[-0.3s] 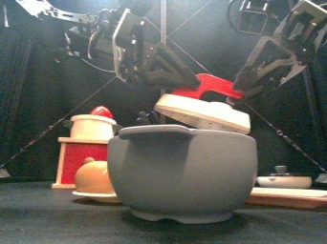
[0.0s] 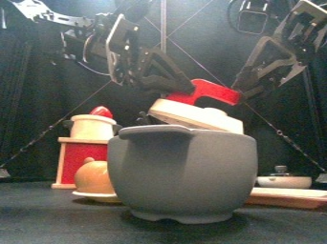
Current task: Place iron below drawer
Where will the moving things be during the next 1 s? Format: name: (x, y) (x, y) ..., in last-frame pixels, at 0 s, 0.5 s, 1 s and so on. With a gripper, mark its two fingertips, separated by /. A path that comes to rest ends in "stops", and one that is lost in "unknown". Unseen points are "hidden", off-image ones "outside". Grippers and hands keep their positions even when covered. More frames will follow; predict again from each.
toy iron with red handle: (199, 112) (149, 114) (86, 133)
left gripper: (193, 92)/(192, 88) (145, 97)/(143, 93) (82, 117)/(84, 113)
right gripper: (233, 89)/(234, 101) (241, 95)/(236, 110) (242, 96)/(237, 111)

